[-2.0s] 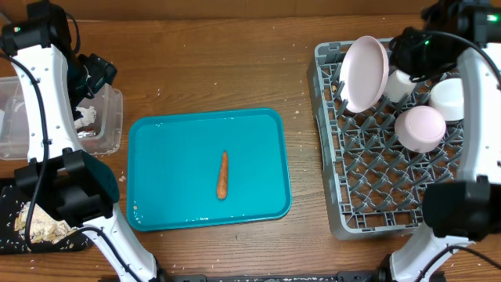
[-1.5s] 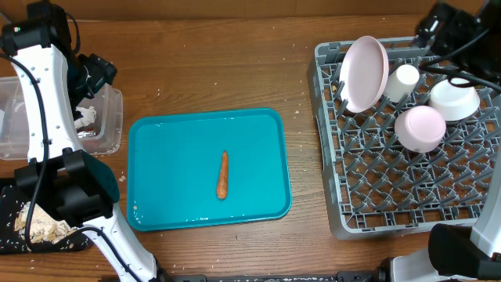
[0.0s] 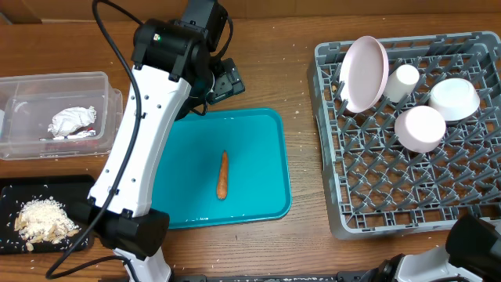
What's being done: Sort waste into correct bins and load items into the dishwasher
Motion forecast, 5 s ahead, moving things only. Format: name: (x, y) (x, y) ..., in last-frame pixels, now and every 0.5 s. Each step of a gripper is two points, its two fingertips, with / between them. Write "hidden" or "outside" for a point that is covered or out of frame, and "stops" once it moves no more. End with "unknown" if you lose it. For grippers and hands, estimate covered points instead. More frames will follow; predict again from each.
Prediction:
orange carrot: (222, 176) (222, 176) (222, 176) (222, 176) (222, 176) (222, 176) (222, 176) (194, 171) (124, 159) (59, 160) (49, 190)
robot's left gripper: (190, 109)/(232, 90) (213, 138)/(256, 130) (191, 138)/(239, 129) (197, 154)/(241, 146) (209, 170)/(249, 167) (207, 171)/(243, 174) (210, 178)/(236, 181) (218, 181)/(224, 181) (171, 127)/(178, 125) (56, 163)/(60, 157) (48, 202)/(51, 192)

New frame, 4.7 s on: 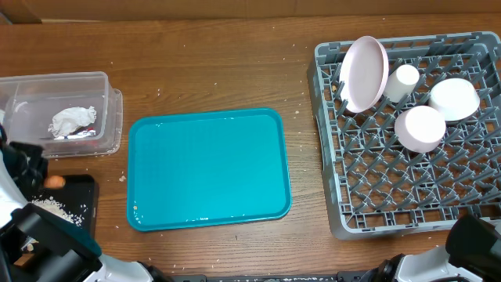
orange carrot: (41, 181) (54, 196) (62, 204) (62, 204) (62, 204) (62, 204) hidden (62, 204) stops
robot's left gripper: (42, 184)/(45, 177) (54, 209)/(58, 198) (65, 212)/(70, 199) (46, 187)/(54, 164) (77, 223)/(93, 175) (77, 223)/(92, 175) (98, 161)/(138, 136) (137, 169)/(180, 169) (147, 161)/(189, 167) (142, 153)/(185, 159) (130, 158)/(174, 159)

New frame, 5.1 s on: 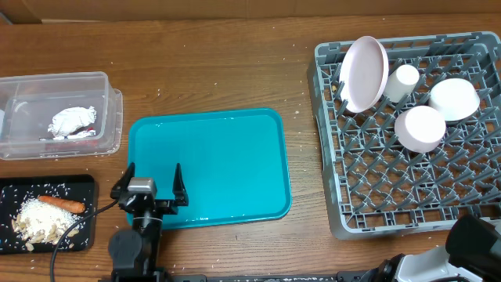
robot's right gripper: outside outside outside outside outside outside outside (446, 98)/outside (407, 152)/(461, 146) (378, 152)/(424, 145) (370, 152)/(413, 147)

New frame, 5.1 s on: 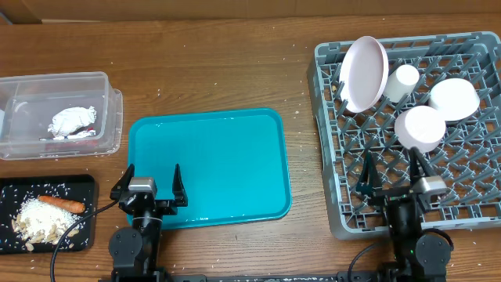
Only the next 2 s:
robot's right gripper: (368, 152)/(410, 148) (361, 158)/(401, 156) stops

